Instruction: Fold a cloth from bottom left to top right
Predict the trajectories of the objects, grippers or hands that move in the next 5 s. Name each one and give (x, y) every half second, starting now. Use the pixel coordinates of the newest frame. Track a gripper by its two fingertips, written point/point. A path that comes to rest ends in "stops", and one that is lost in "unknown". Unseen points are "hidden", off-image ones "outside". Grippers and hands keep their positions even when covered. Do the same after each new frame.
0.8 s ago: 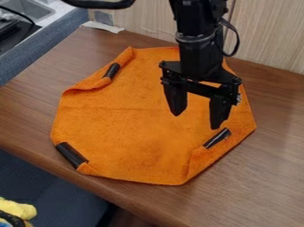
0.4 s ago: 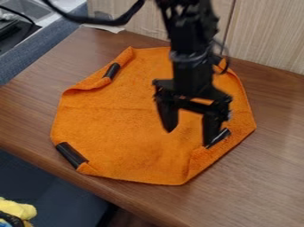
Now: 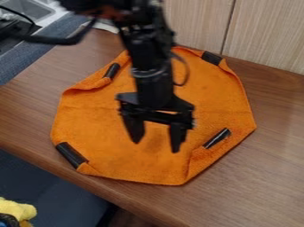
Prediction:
orange cloth with black taped corners: (152, 116) (152, 116) (152, 116) (152, 116) (152, 116) (154, 117) (167, 109) (173, 104) (177, 103) (176, 103) (167, 105)
black robot gripper: (136, 143)/(175, 152) (93, 155)/(135, 157) (62, 166)/(105, 162) (54, 173)/(94, 167) (69, 169)/(88, 166) (81, 162)/(93, 159) (113, 122)/(124, 118) (155, 98)/(165, 93) (178, 106)/(186, 101) (173, 107)/(192, 101) (152, 107)/(188, 99)

